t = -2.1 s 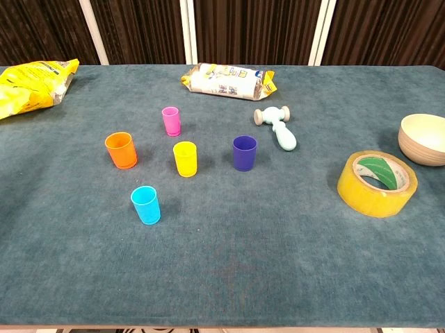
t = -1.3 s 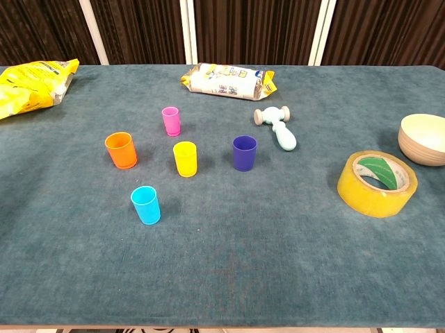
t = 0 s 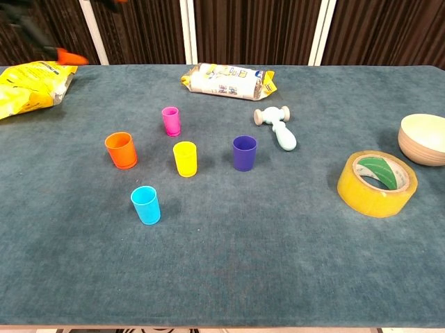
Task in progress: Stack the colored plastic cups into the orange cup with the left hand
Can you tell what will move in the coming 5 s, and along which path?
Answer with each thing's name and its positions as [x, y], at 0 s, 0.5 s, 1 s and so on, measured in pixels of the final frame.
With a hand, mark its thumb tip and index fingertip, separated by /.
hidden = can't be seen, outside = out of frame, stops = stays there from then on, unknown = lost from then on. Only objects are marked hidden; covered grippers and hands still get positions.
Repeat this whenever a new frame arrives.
purple plastic cup: [244, 153] [244, 153] [244, 153] [244, 153] [244, 153] [241, 154] [238, 148] [221, 112] [140, 84] [93, 91] [103, 111]
left robot hand: [87, 62]/[126, 1] [186, 89]/[229, 37] [215, 134]/[254, 89] [225, 154]/[259, 117] [230, 161]/[257, 130] [236, 163]/[254, 143] [237, 155]/[251, 142] [219, 119]/[235, 105] [136, 91]/[155, 79] [89, 98]/[109, 87] [99, 118]/[118, 107]

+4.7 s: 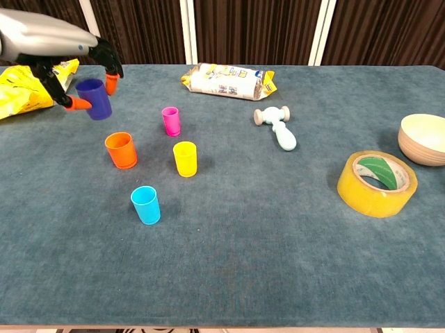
purple plastic cup: [95, 99] [108, 119] [119, 131] [122, 143] [121, 150] stops
yellow plastic cup: [186, 159] [186, 159] [186, 159] [186, 159] [186, 159] [186, 159] [186, 159] [185, 155] [165, 130] [124, 105] [109, 117]
left robot hand: [91, 106]/[110, 94] [105, 125]/[123, 115] [114, 137]/[134, 127] [118, 135]/[148, 117] [139, 135]/[175, 109] [167, 146]/[201, 119] [177, 160]/[203, 140] [178, 157]/[196, 146] [157, 130]/[175, 119] [115, 105]/[133, 94] [99, 118]/[119, 108]

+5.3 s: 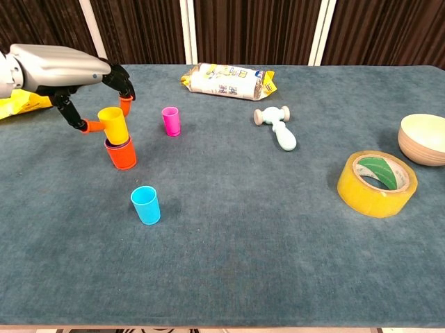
yellow plastic cup: [114, 126] [120, 148] [120, 148] [120, 148] hidden hidden hidden [120, 148] stops
light blue plastic cup: [146, 205] [146, 205] [146, 205] [146, 205] [146, 205] [146, 205] [145, 205] [147, 191] [113, 118] [105, 108] [109, 122]
left robot hand: [104, 126]/[124, 116] [108, 135]/[145, 110] [129, 138]/[172, 107] [128, 172]/[181, 142] [122, 206]/[174, 177] [124, 208]/[159, 191] [133, 206]/[156, 196] [135, 191]/[159, 180] [102, 117]/[120, 105] [94, 107]/[110, 95] [99, 121]/[114, 110]

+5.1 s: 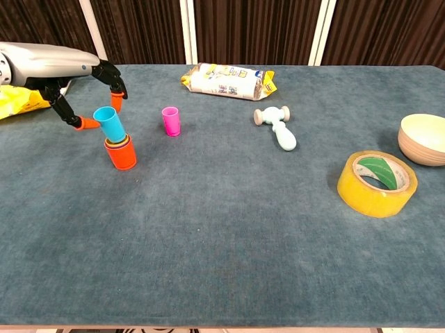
light blue plastic cup: [110, 125] [118, 143] [120, 148] stops
pink plastic cup: [172, 121] [172, 121] [172, 121] [172, 121] [172, 121] [172, 121] [171, 122] [172, 121] [175, 98] [121, 78] [83, 92]
left robot hand: [100, 124]/[115, 113] [97, 133]/[124, 114] [115, 113]/[144, 84] [145, 107]/[167, 80] [159, 116]/[175, 94] [163, 123]/[174, 107] [167, 125]/[175, 110] [168, 123]/[176, 110] [171, 100]/[180, 87] [111, 80]/[127, 69] [71, 94]/[90, 84]

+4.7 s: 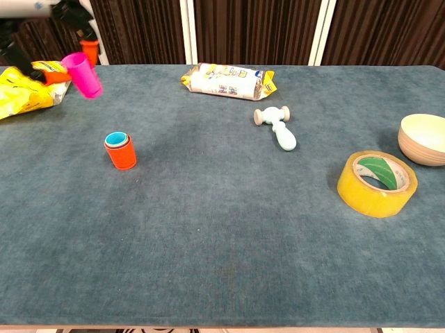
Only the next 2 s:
pink plastic cup: [83, 75] [83, 103] [102, 119] [105, 128] [120, 146]
left robot hand: [70, 77]/[90, 67] [72, 105]/[90, 96] [92, 120]/[108, 111] [97, 130]/[112, 121] [99, 139]/[122, 124]

